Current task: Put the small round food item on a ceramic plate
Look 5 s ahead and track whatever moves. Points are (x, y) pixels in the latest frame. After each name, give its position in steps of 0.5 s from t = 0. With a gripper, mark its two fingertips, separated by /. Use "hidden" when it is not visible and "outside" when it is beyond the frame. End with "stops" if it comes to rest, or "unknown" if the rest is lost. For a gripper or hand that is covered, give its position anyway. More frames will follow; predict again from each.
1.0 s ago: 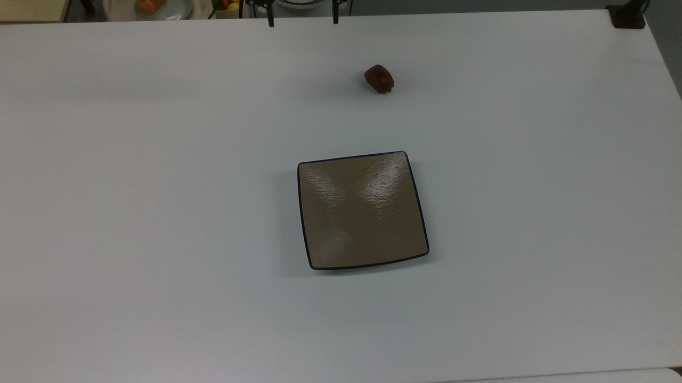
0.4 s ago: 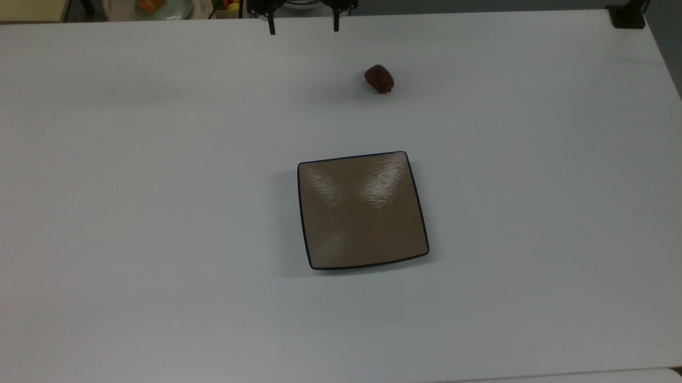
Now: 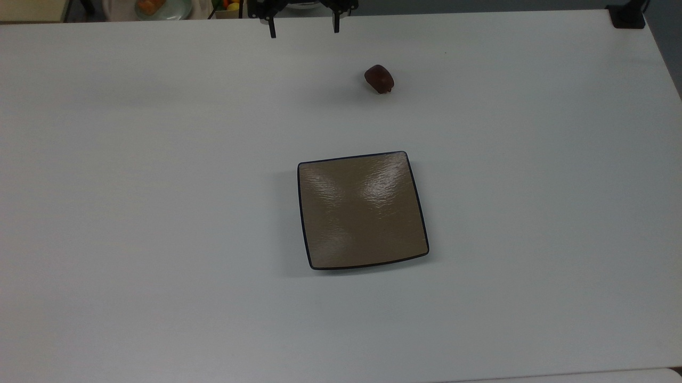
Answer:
small reddish-brown food item: (379, 79) (379, 79) (379, 79) (379, 79) (379, 79) (379, 79) (379, 79) (377, 81) (379, 83) (379, 86) (366, 85)
black two-finger gripper: (274, 37)/(337, 32) (281, 38)/(333, 13) (313, 44)/(358, 15) (338, 64)/(381, 37) (353, 73)/(395, 48) (360, 81)/(400, 57) (362, 88)/(397, 66) (368, 86)/(387, 72) (371, 88)/(388, 75) (370, 90)/(388, 78) (354, 88)/(375, 78)

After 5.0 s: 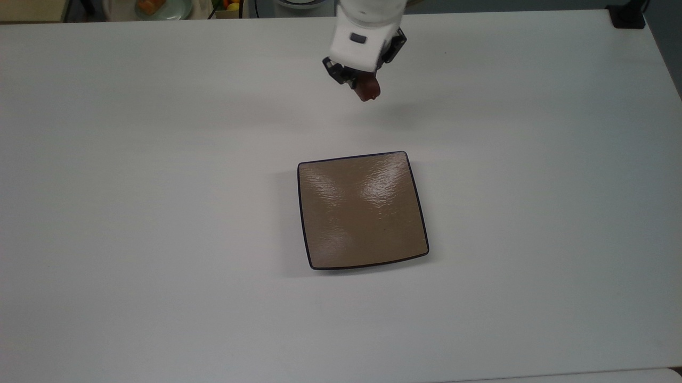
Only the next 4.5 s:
small reddish-brown food item: (364, 85) (357, 112) (344, 170) (342, 192) (347, 211) stops
black two-finger gripper: (353, 87)/(374, 78) (344, 115)/(366, 107) (332, 171)/(355, 166) (330, 194)/(353, 189) (323, 200)/(360, 195) (315, 199)/(368, 193) (311, 186)/(368, 178) (255, 126)/(318, 122) outside outside

